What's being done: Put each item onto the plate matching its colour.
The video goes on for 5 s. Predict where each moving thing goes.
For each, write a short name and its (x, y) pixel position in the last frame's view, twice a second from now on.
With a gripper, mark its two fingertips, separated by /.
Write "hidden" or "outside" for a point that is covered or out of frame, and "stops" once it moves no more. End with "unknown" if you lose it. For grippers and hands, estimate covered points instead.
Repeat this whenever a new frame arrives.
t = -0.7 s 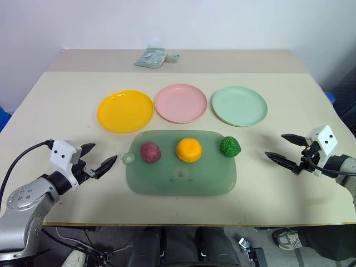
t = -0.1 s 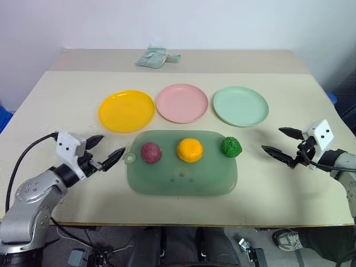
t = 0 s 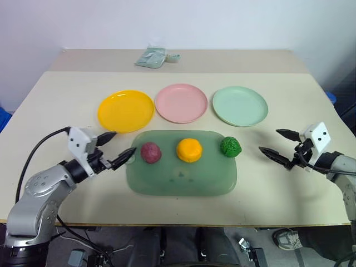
purple round fruit: (151, 152) (151, 152) (154, 140) (170, 94) (186, 104) stops
yellow-orange citrus fruit: (189, 150) (189, 150) (190, 150) (195, 150) (193, 150) (195, 150) (196, 148) (195, 146) (192, 152) (192, 152) (160, 134)
left gripper: (117, 132)/(137, 147) (134, 138)/(148, 152) (151, 131)/(161, 144) (165, 87)/(178, 95) (180, 97)/(192, 107) (179, 122)/(189, 144) (189, 128)/(195, 149) (158, 97)/(169, 106) (140, 102)/(158, 113) (189, 137)/(197, 159) (157, 125)/(167, 139)
right gripper: (276, 130)/(259, 147) (260, 137)/(245, 157) (246, 140)/(232, 163) (239, 133)/(224, 156) (237, 131)/(220, 153) (237, 134)/(221, 158) (232, 140)/(218, 165) (232, 138)/(217, 162) stops

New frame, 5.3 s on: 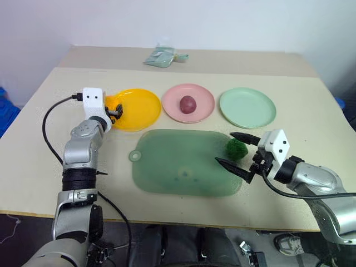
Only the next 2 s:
purple round fruit: (188, 105) (189, 105) (185, 105) (180, 105) (180, 105)
green leafy vegetable: (237, 149) (238, 149) (235, 148) (239, 112) (243, 108)
left gripper: (103, 102)/(121, 105) (116, 112)/(138, 120) (146, 140)/(159, 162) (155, 140)/(169, 163) (156, 140)/(169, 161)
right gripper: (230, 133)/(215, 157) (233, 132)/(218, 152) (242, 141)/(227, 156) (248, 111)/(233, 120) (249, 105)/(234, 111)

